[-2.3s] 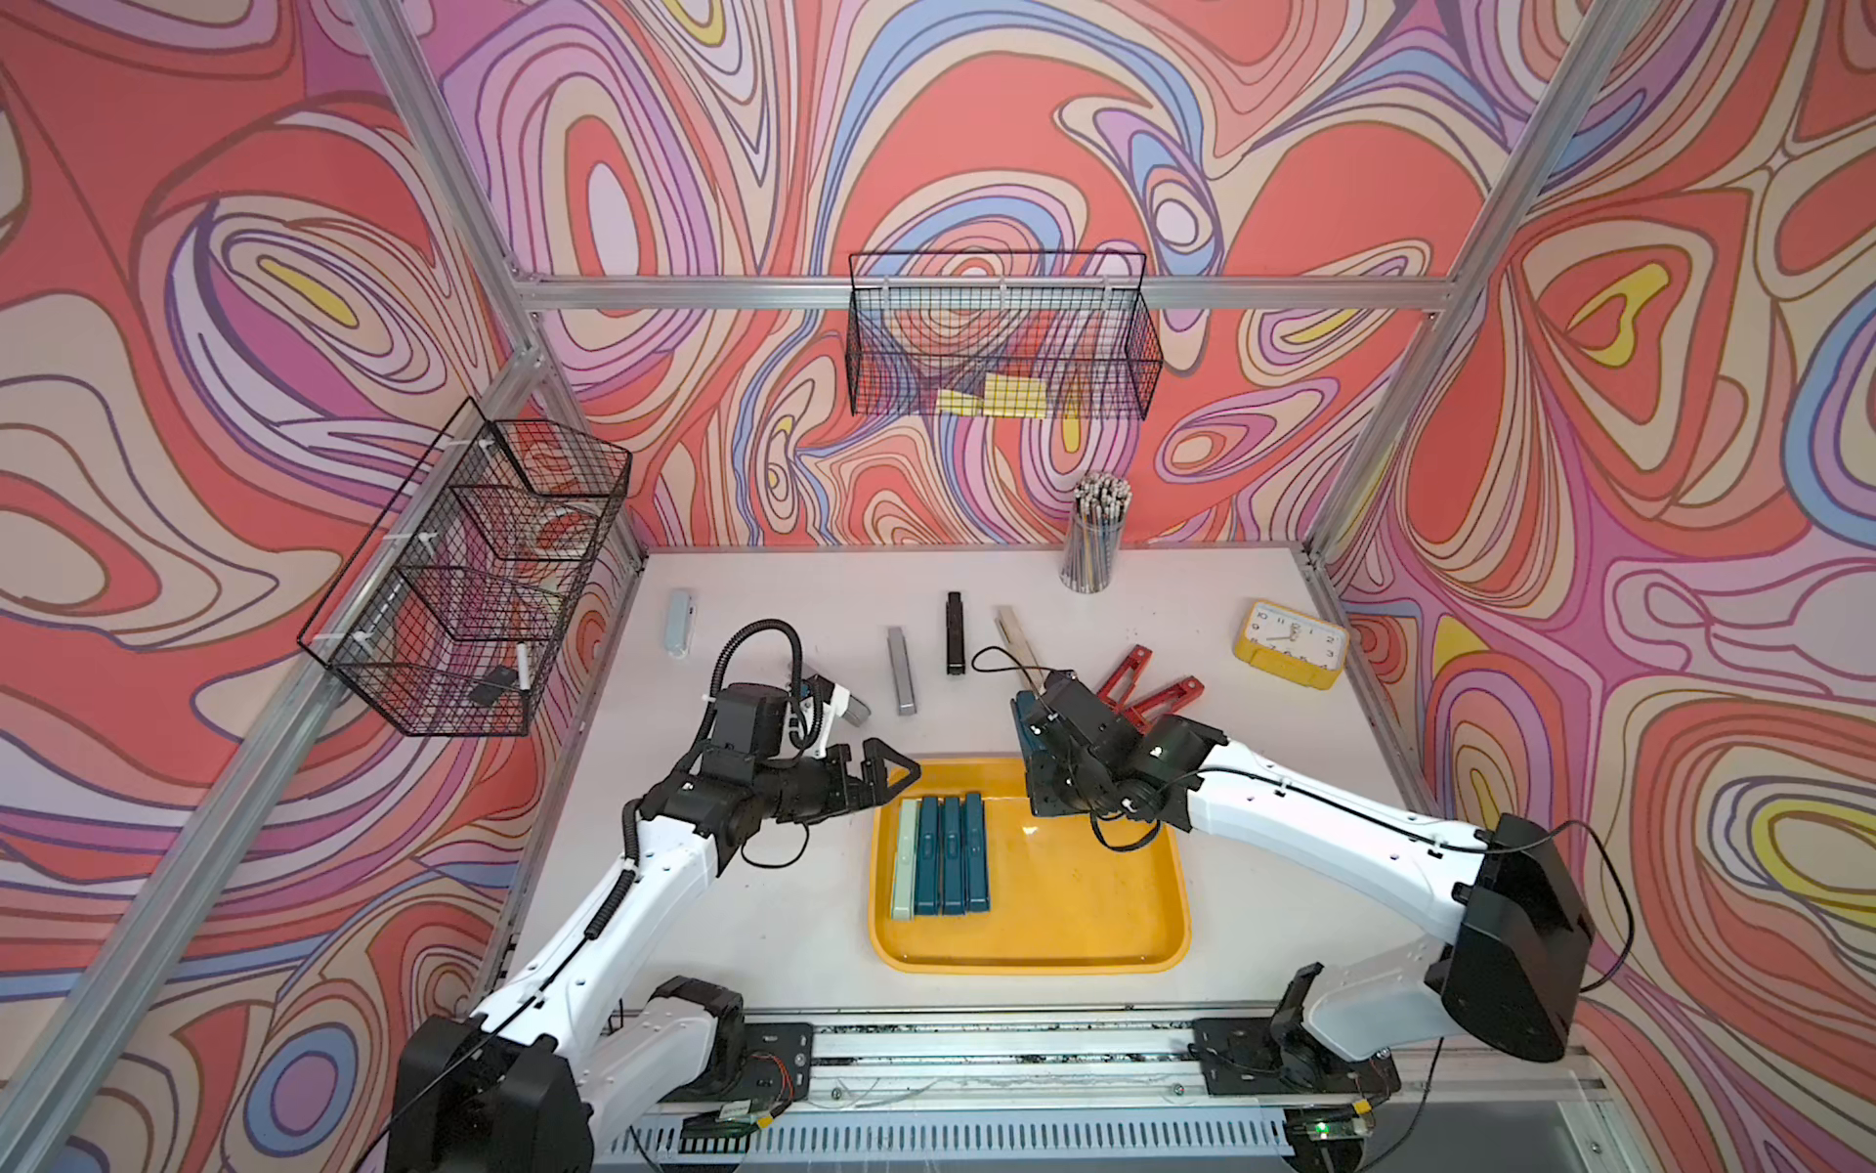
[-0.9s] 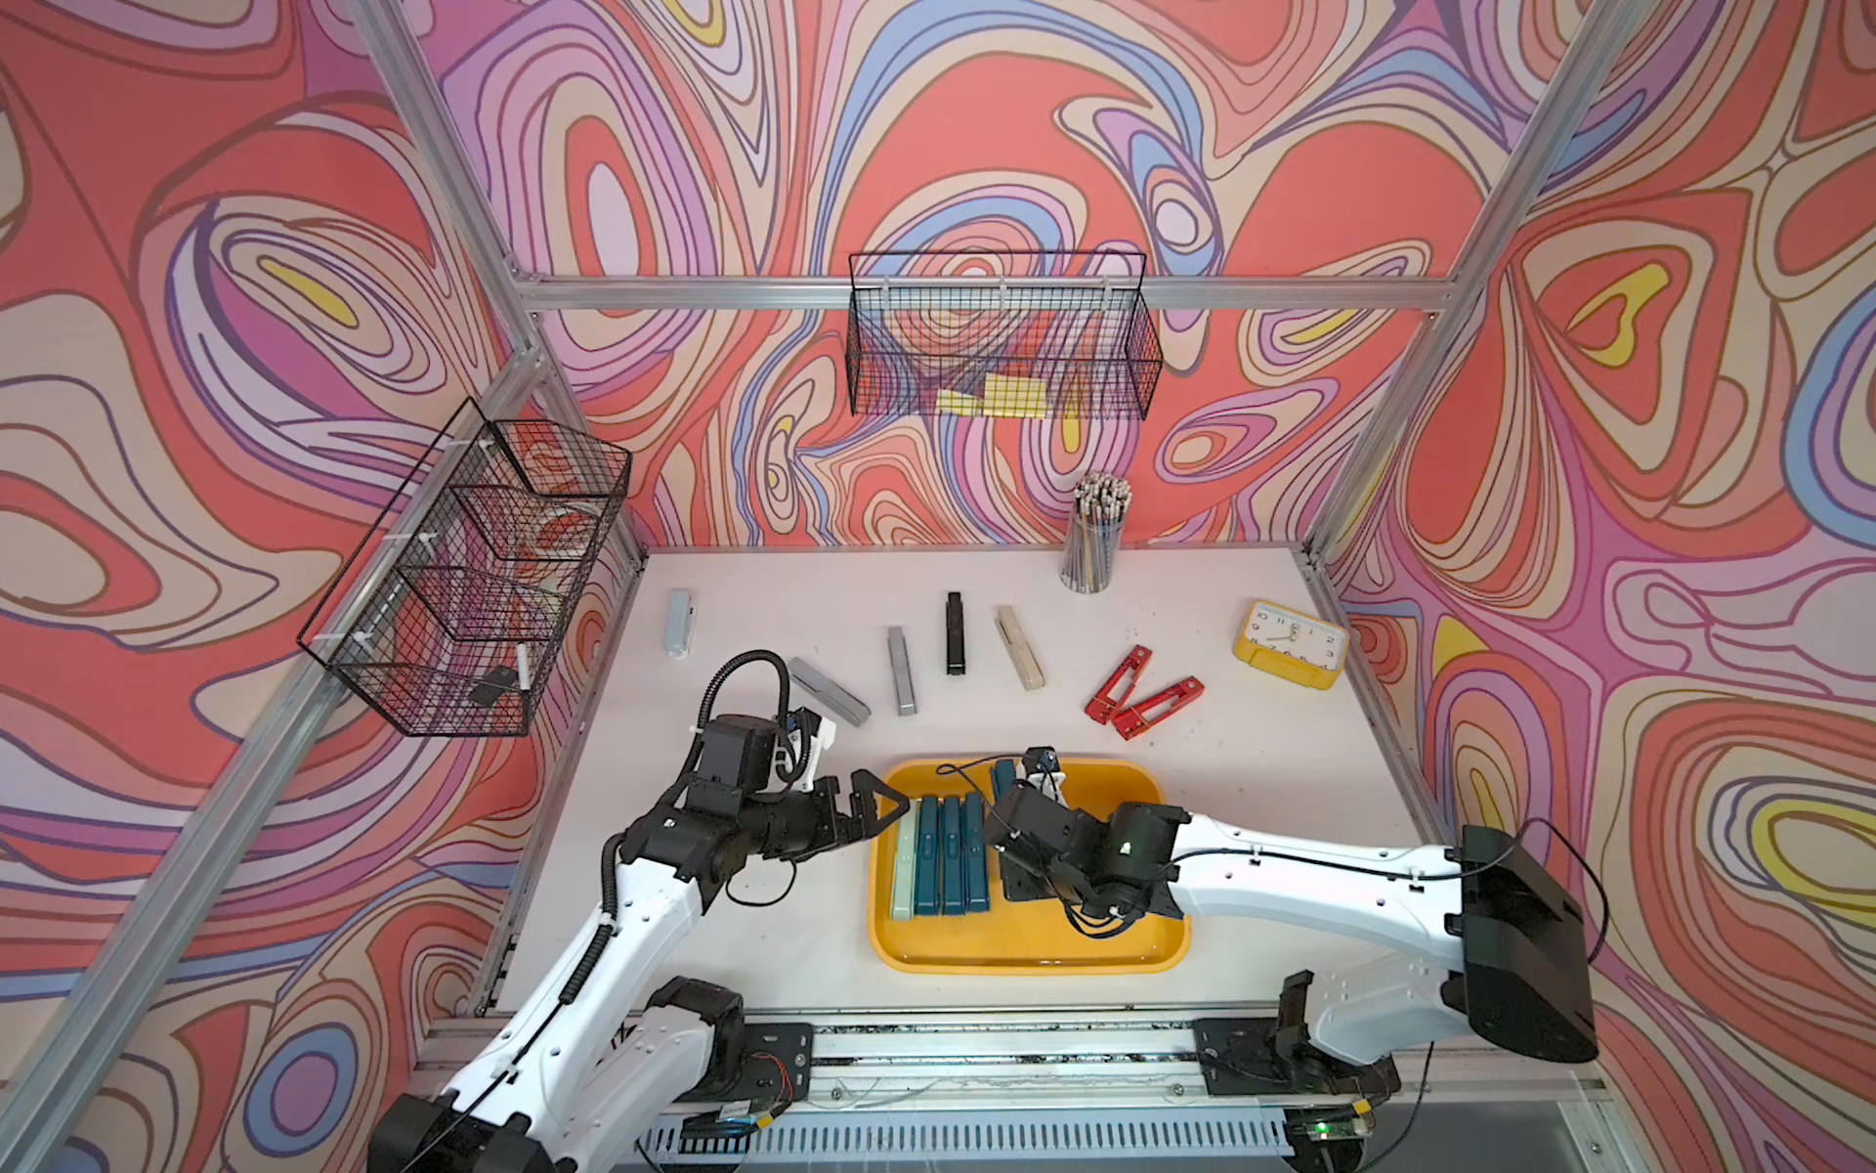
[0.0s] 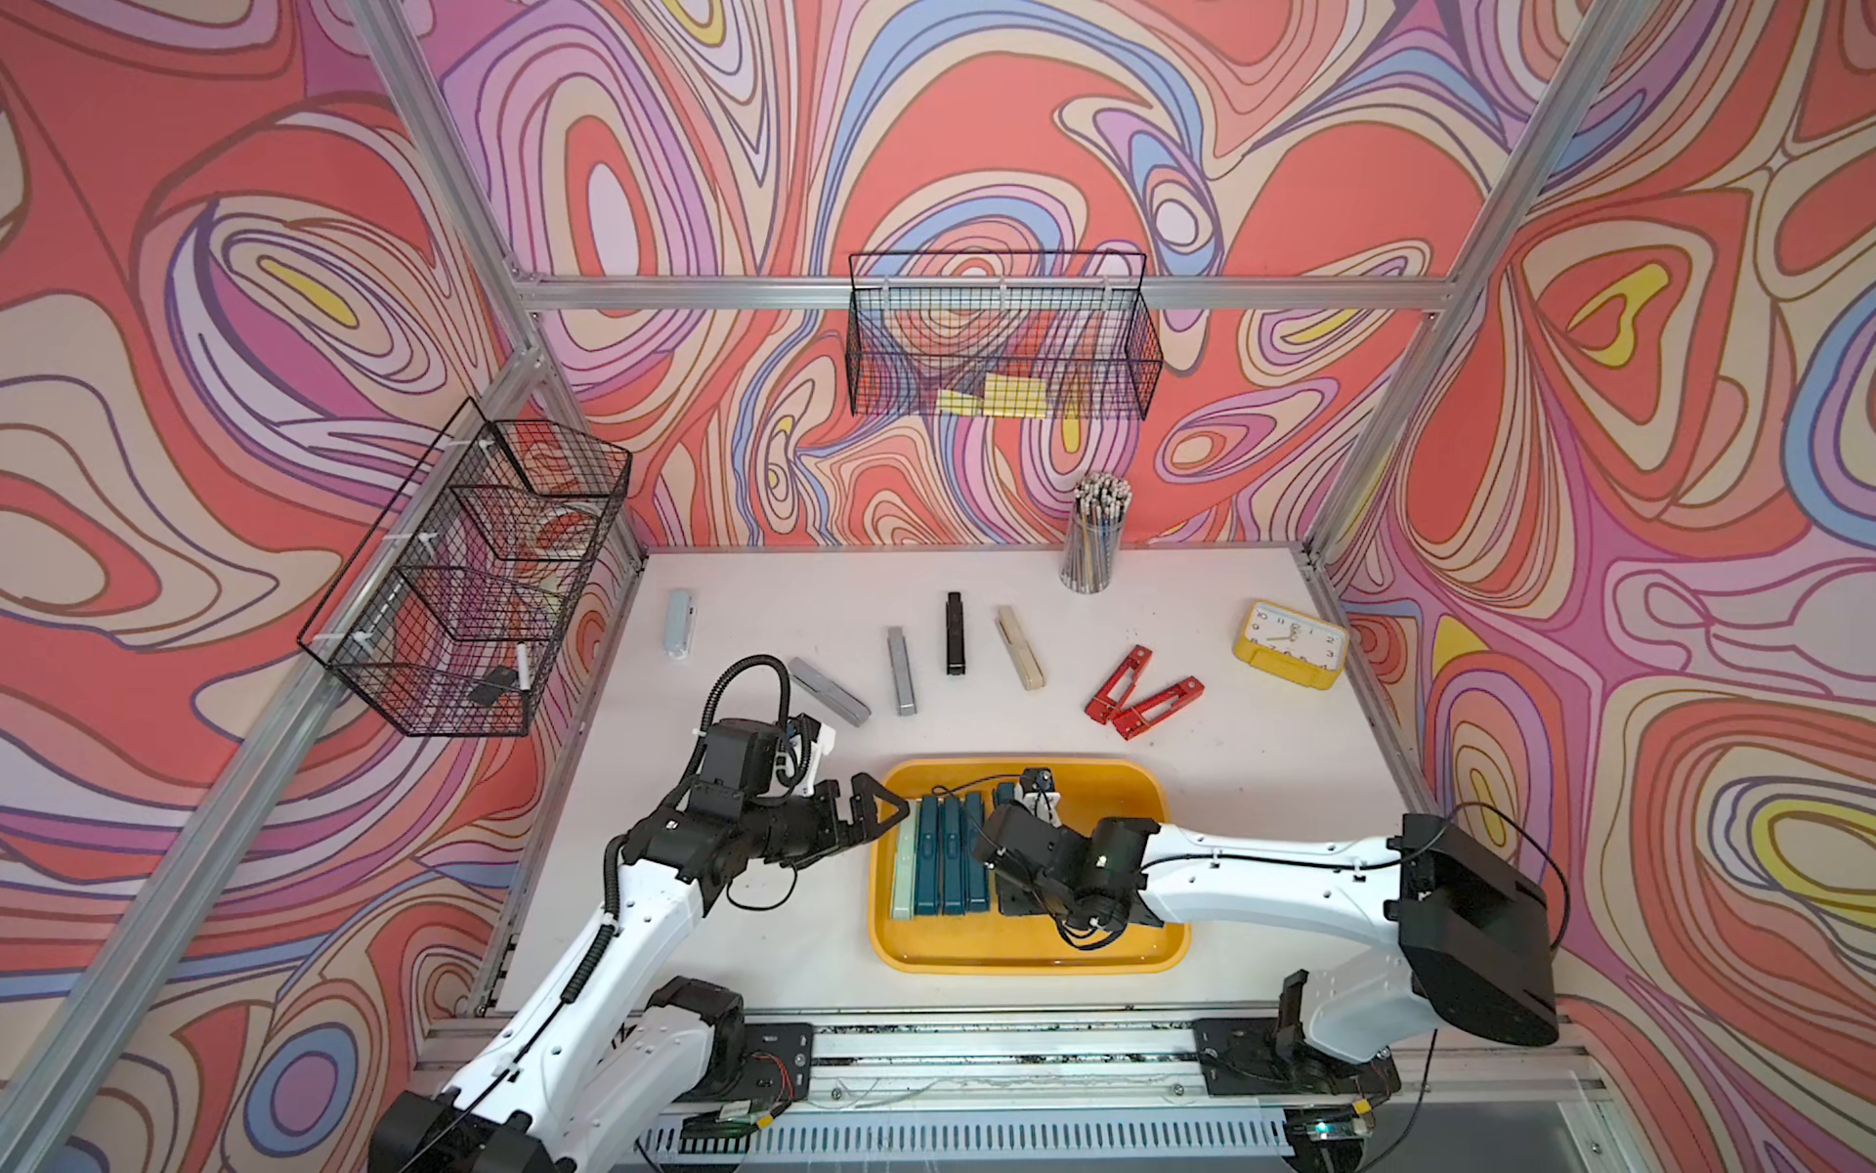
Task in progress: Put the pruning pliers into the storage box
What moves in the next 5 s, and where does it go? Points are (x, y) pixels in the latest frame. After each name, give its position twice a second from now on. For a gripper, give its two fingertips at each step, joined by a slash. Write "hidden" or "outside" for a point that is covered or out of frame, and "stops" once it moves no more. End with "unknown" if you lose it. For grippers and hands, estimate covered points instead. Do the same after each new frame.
robot's right gripper: (1006, 877)/(1026, 876) (1002, 887)/(1022, 885) (1001, 888)/(1021, 886) (999, 887)/(1021, 885) (995, 889)/(1026, 886) (987, 870)/(1023, 866) (1032, 860)/(1032, 860) (1039, 860)/(1040, 860) (1020, 863)/(1021, 863) stops

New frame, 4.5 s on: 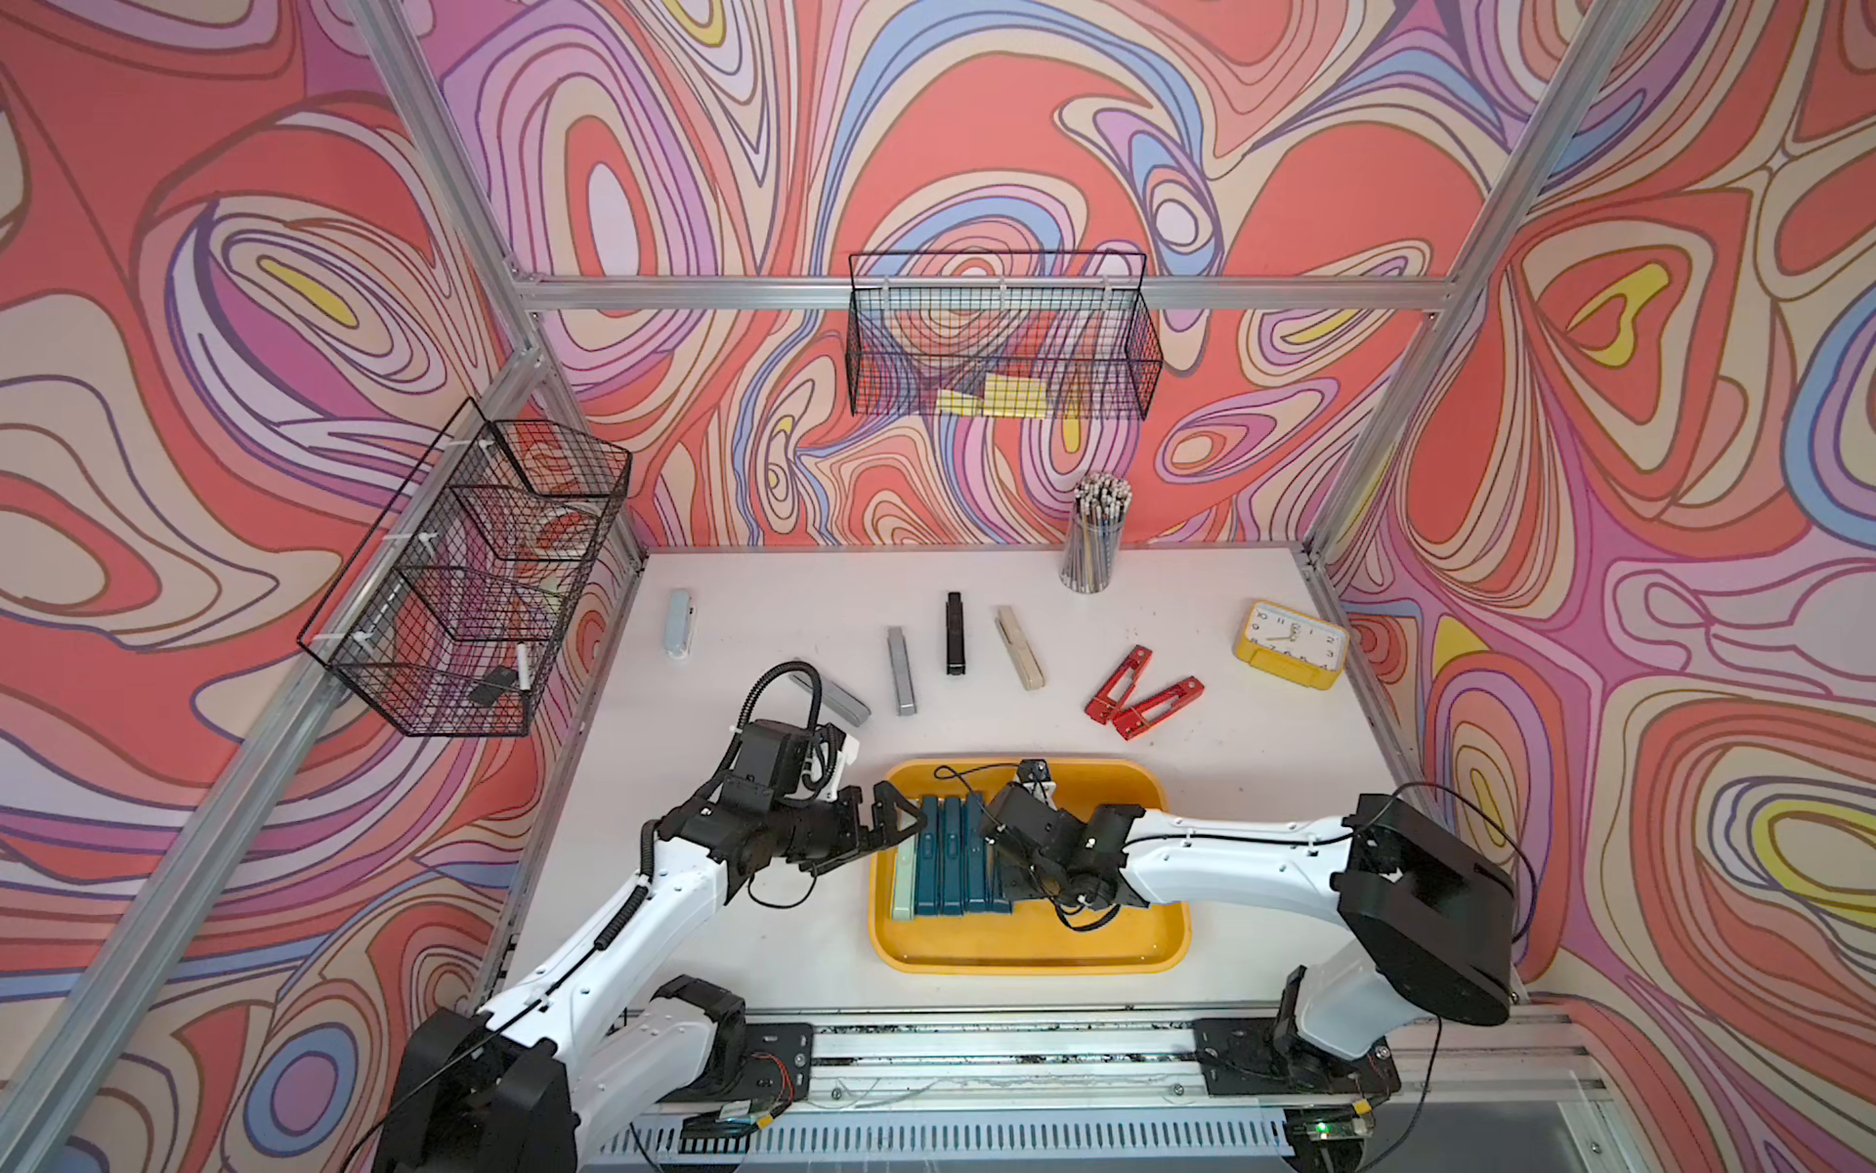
robot's left gripper: (871, 844)/(925, 822) (872, 843)/(926, 821) (872, 843)/(926, 820) (862, 811)/(922, 794) (873, 797)/(931, 780) (891, 760)/(945, 741) (902, 729)/(957, 710) (914, 706)/(968, 685) (919, 701)/(972, 679) (908, 686)/(957, 660) (909, 690)/(956, 663)
robot's right gripper: (1018, 865)/(1018, 865) (1013, 867)/(1014, 867) (1023, 865)/(1023, 865) (1032, 843)/(1042, 841) (1033, 790)/(1056, 788) (1029, 732)/(1054, 728) (1040, 700)/(1063, 698) (1033, 680)/(1057, 677) (1017, 668)/(1049, 662) (1012, 659)/(1044, 651) (1012, 656)/(1043, 648)

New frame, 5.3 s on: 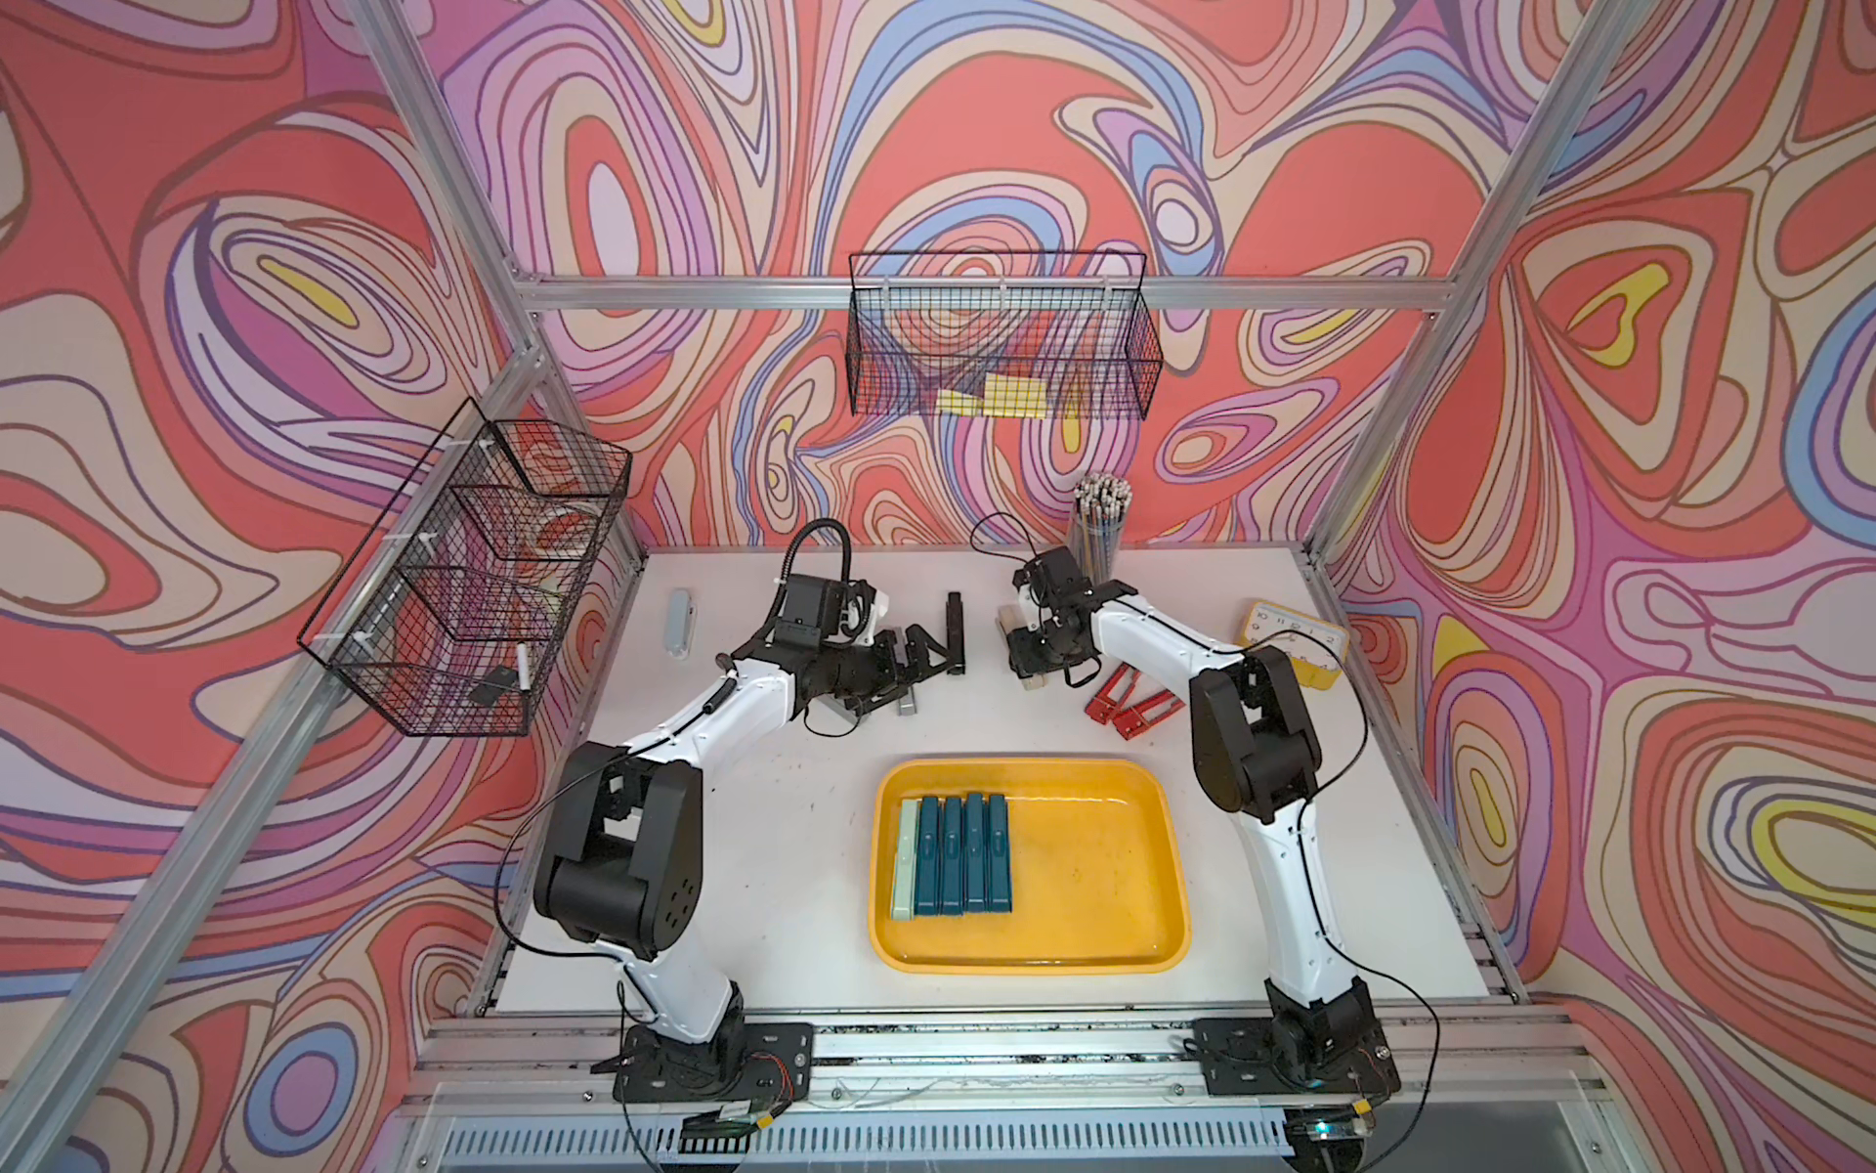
beige pruning pliers: (1020, 645) (1020, 645) (1023, 645) (1030, 645) (1037, 643) (1035, 649) (1032, 682) (1041, 713) (1041, 754) (1033, 790) (1032, 823)
robot's left gripper: (908, 688)/(955, 661) (909, 688)/(955, 661) (908, 689)/(953, 661) (906, 702)/(952, 673) (898, 711)/(945, 684) (891, 731)/(938, 707) (888, 749)/(935, 728) (891, 758)/(937, 743) (890, 760)/(936, 748) (885, 779)/(931, 767) (884, 791)/(930, 779)
robot's right gripper: (1012, 664)/(1041, 656) (1013, 660)/(1035, 654) (1017, 665)/(1032, 662) (1021, 668)/(1036, 665) (1032, 661)/(1047, 659) (1026, 666)/(1042, 663) (1019, 703)/(1037, 701) (1029, 728)/(1049, 728) (1023, 768)/(1043, 767) (1013, 793)/(1034, 792) (1024, 844)/(1045, 843)

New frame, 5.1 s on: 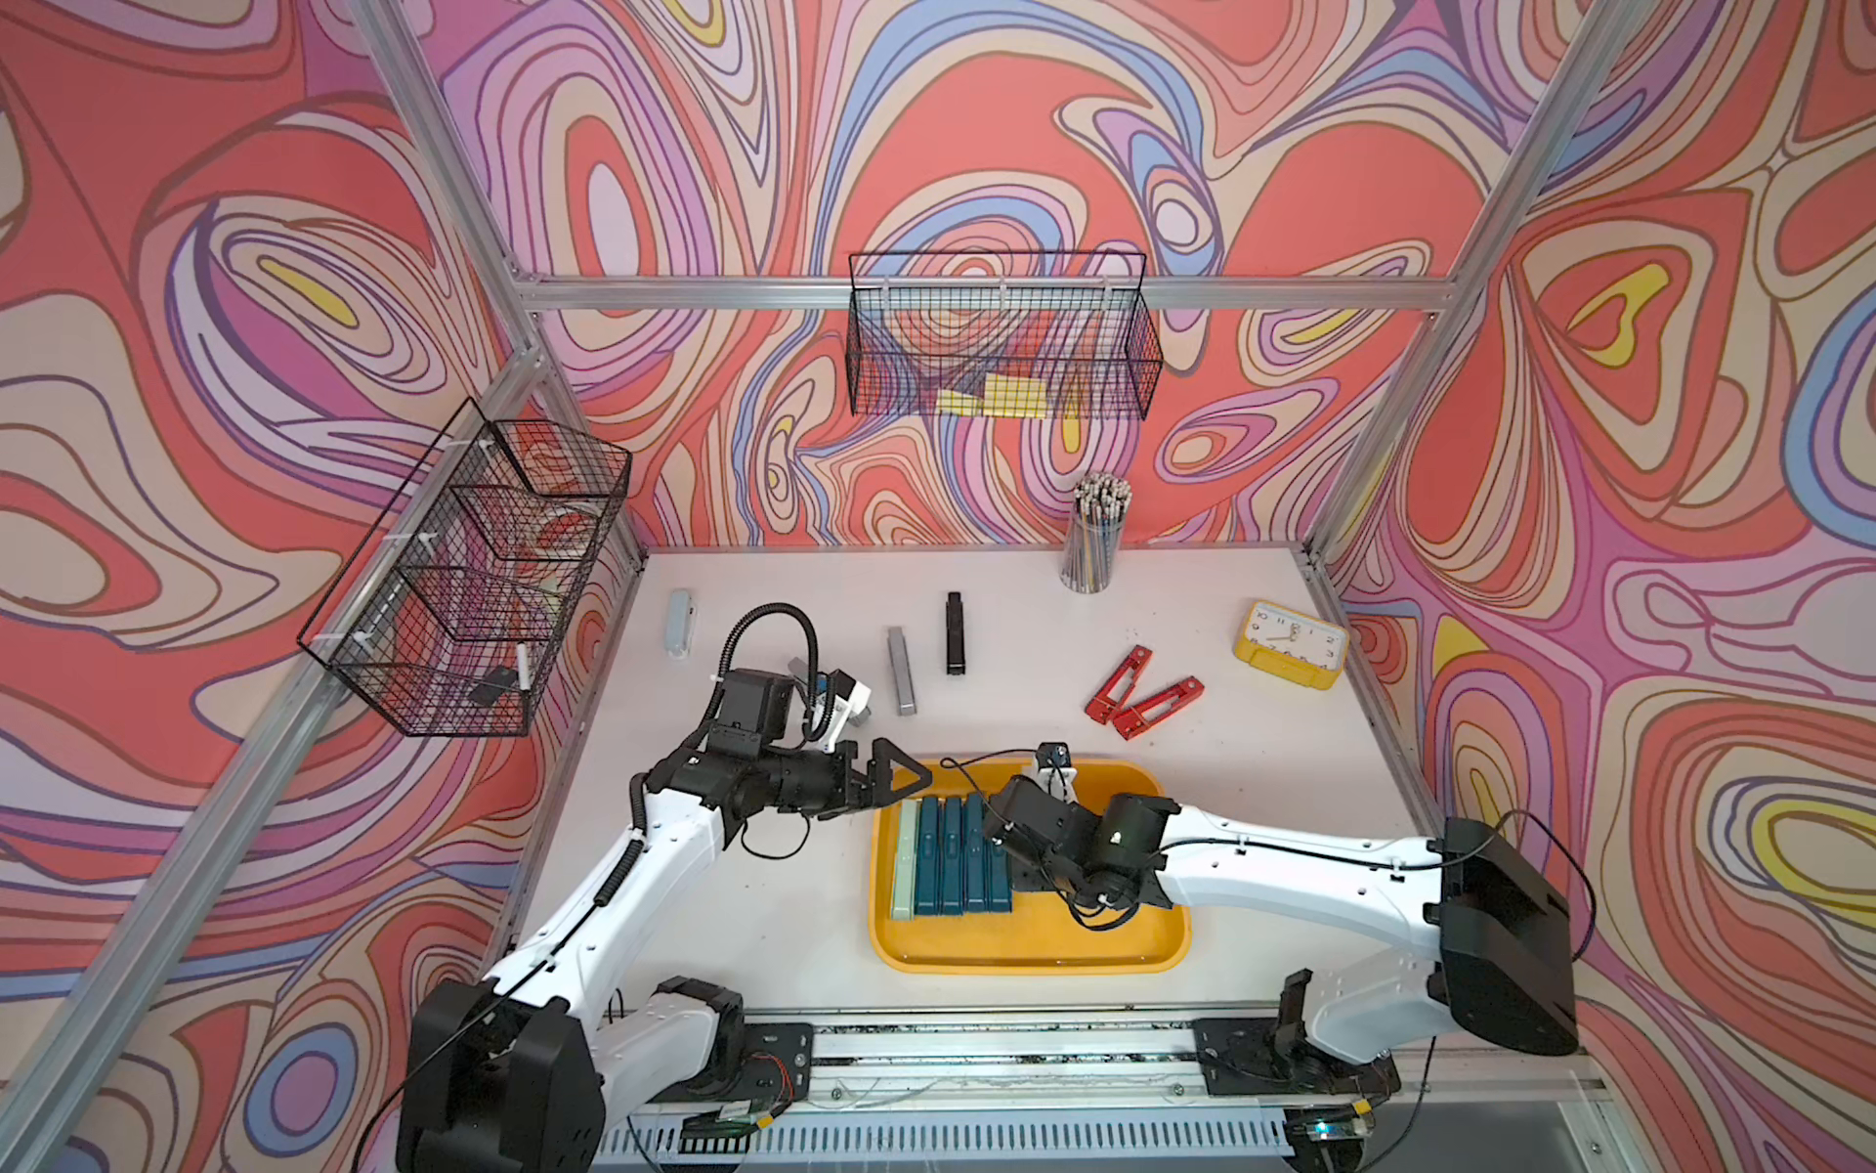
robot's right gripper: (1023, 850)/(1043, 849) (1023, 860)/(1043, 859) (1018, 867)/(1038, 866) (1016, 872)/(1036, 871) (1015, 872)/(1036, 871) (1014, 871)/(1042, 869) (1013, 867)/(1043, 865) (1012, 858)/(1043, 856) (1041, 847)/(1054, 846) stops

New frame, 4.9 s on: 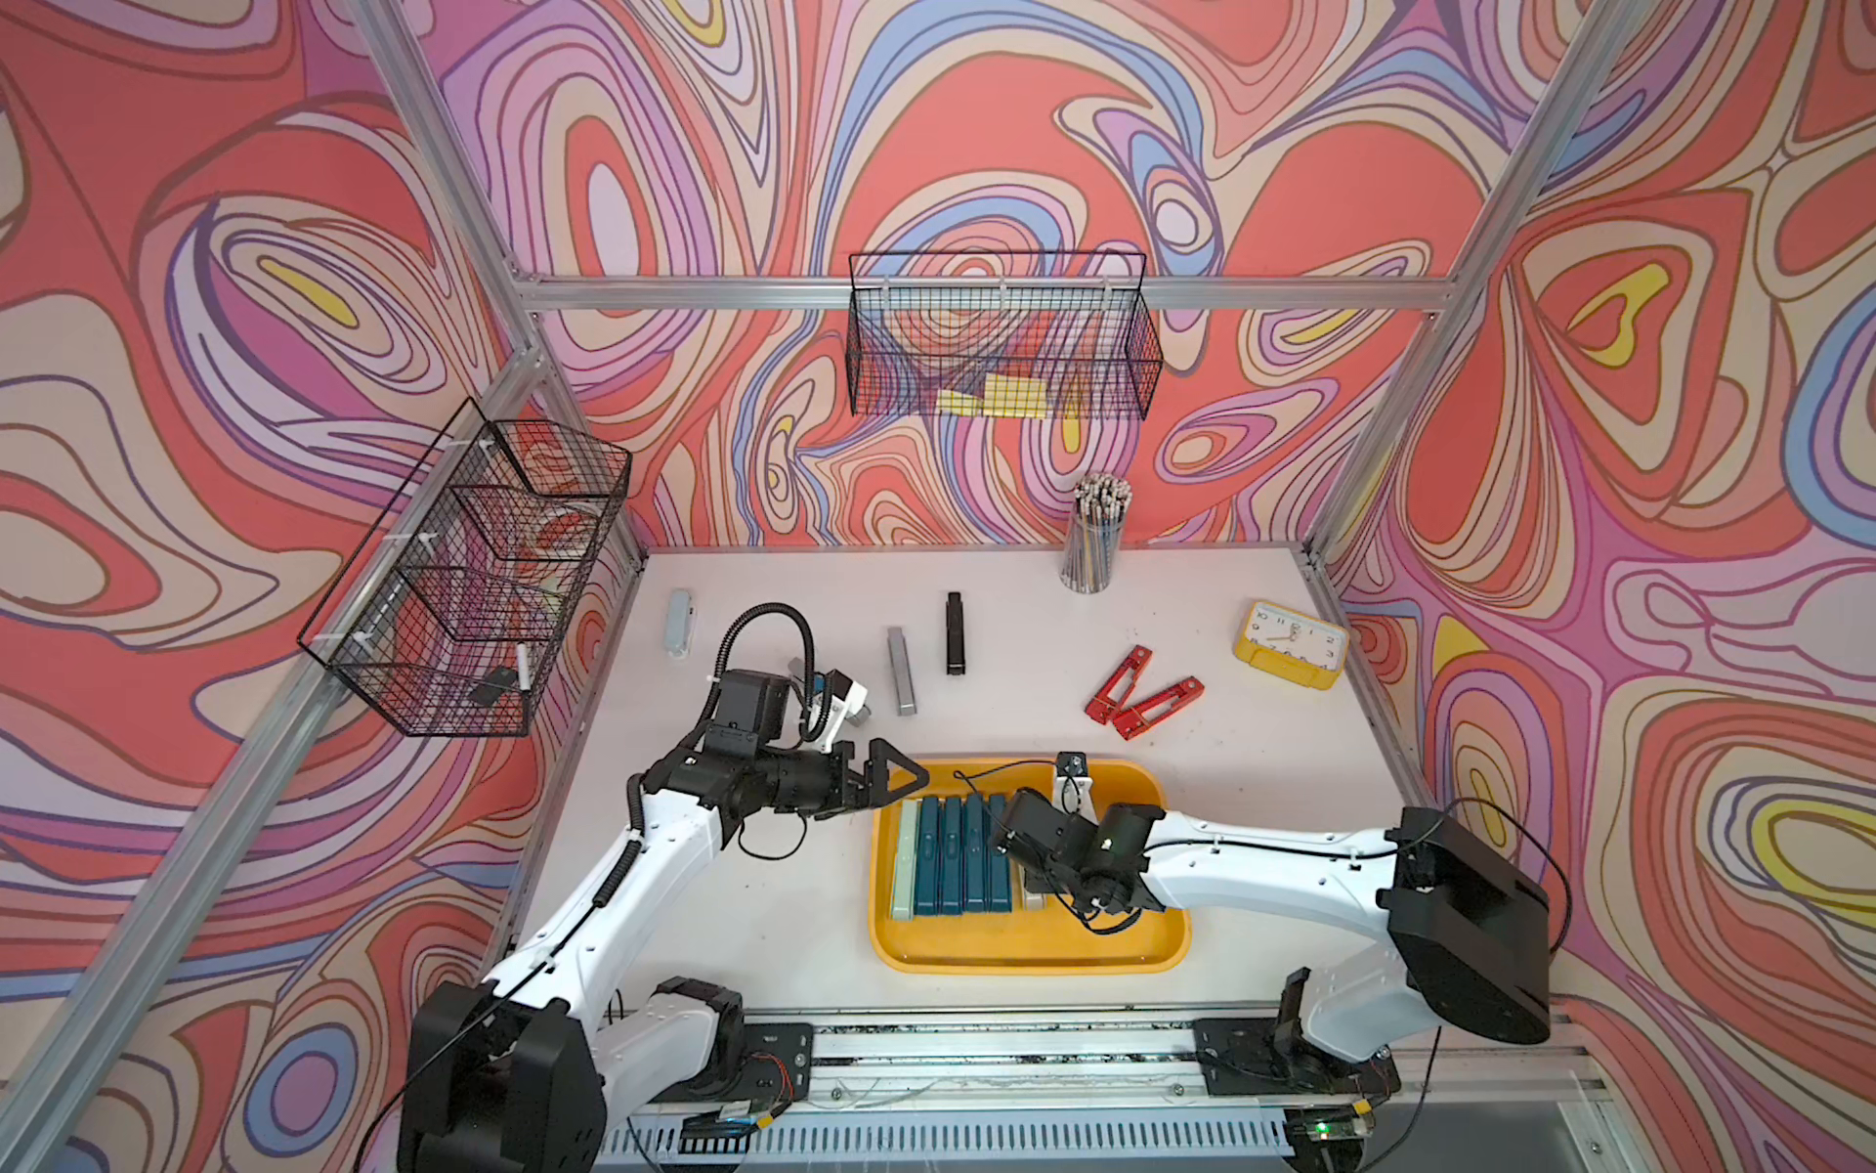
robot's left gripper: (880, 791)/(926, 779) (878, 789)/(924, 777) (878, 789)/(923, 776) (878, 789)/(923, 776) (878, 789)/(923, 776) (878, 789)/(923, 776) (877, 789)/(923, 776) (874, 793)/(921, 780) (867, 790)/(917, 773) (870, 734)/(923, 722) (884, 686)/(935, 676)
robot's right gripper: (1056, 851)/(1057, 851) (1046, 847)/(1047, 847) (1042, 849)/(1043, 849) (1041, 852)/(1041, 852) (1038, 852)/(1038, 852) (1033, 851)/(1034, 851) (1044, 846)/(1048, 846) (1039, 840)/(1078, 838) (994, 803)/(1069, 792) (977, 738)/(1047, 725) (955, 698)/(1023, 685)

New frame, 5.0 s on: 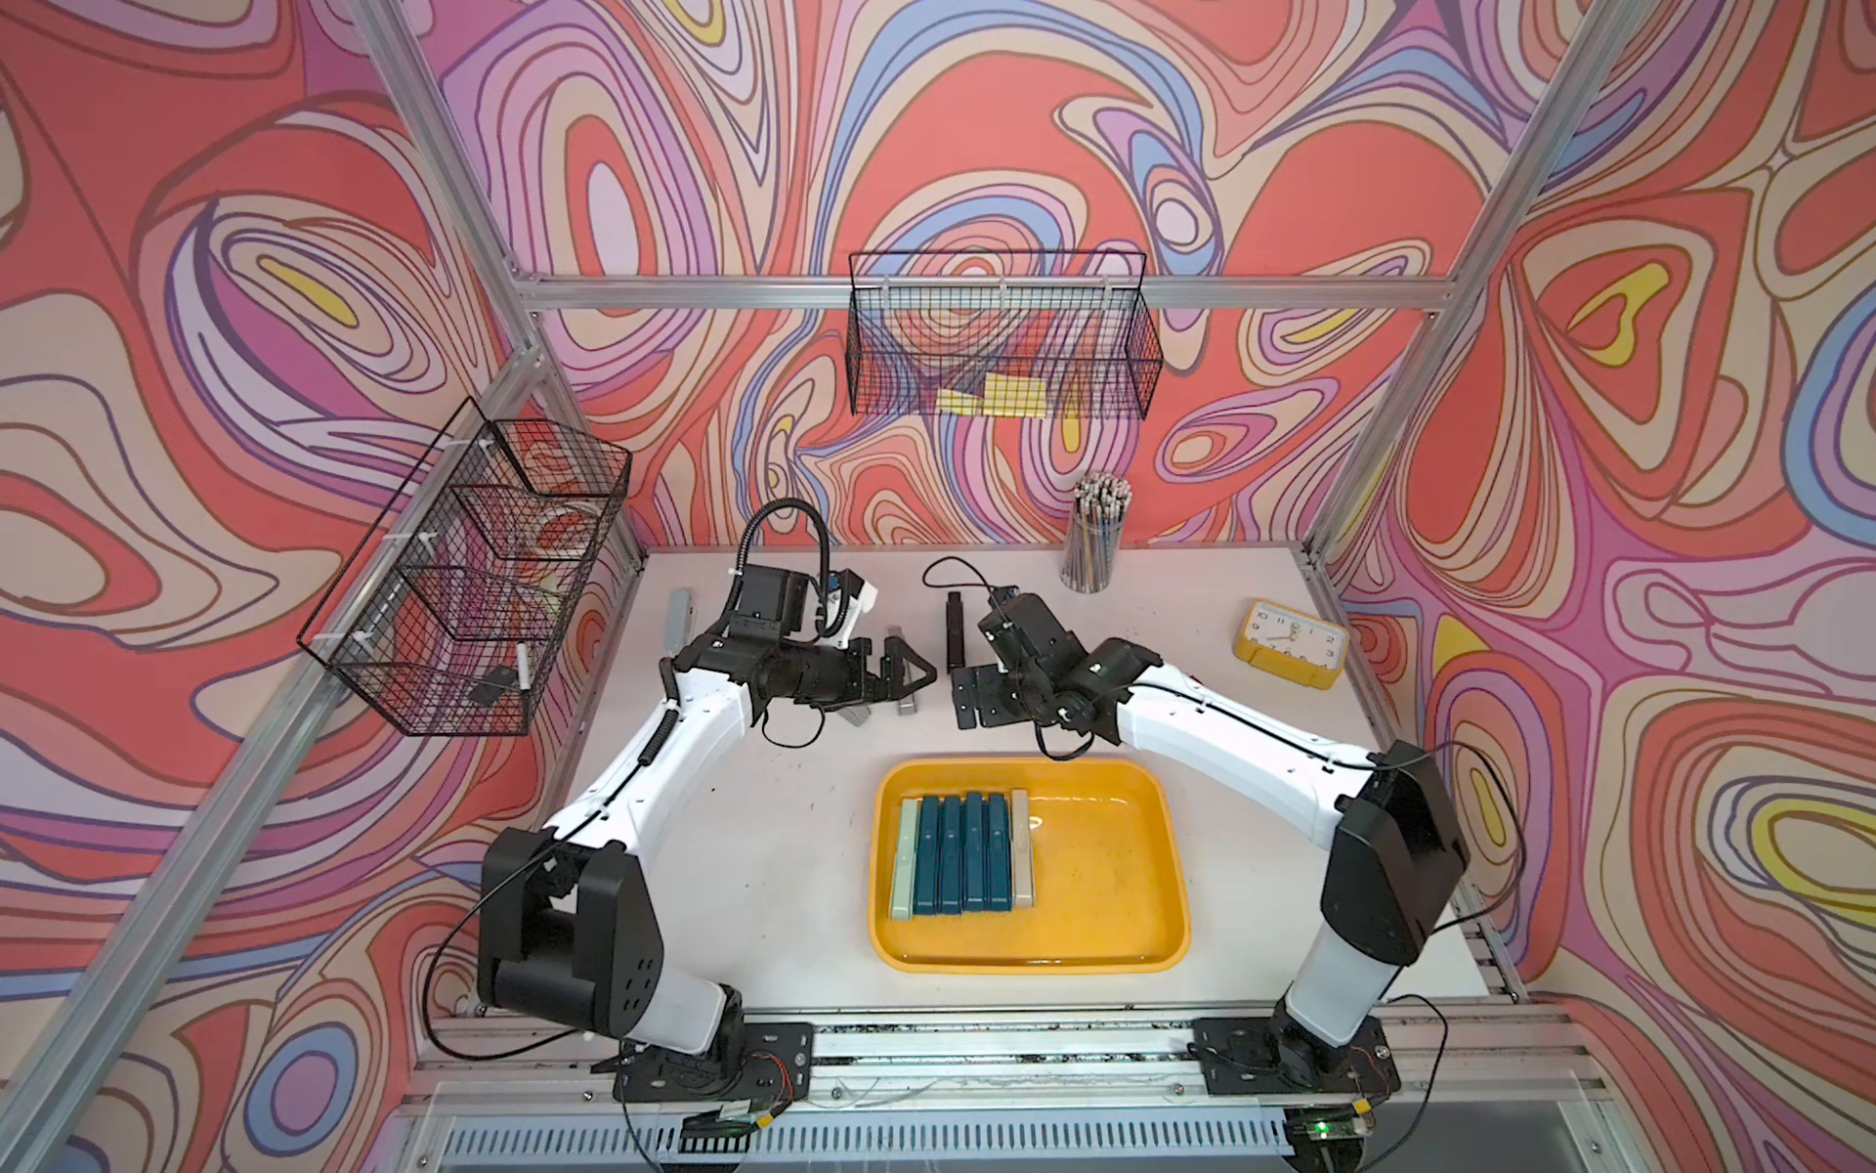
black pruning pliers: (953, 633) (953, 633) (953, 633) (953, 633) (953, 633) (953, 633) (953, 633) (953, 633) (966, 633) (982, 631) (991, 642)
robot's left gripper: (884, 686)/(935, 676) (863, 668)/(908, 648) (851, 654)/(891, 631) stops
robot's right gripper: (955, 698)/(1023, 685) (950, 666)/(1010, 657) (932, 639)/(990, 631) (936, 648)/(985, 641) (939, 650)/(980, 645) (938, 654)/(973, 650) (938, 654)/(966, 651) (949, 654)/(965, 652) (968, 669)/(985, 667) (980, 659)/(997, 658) (987, 669)/(1006, 667)

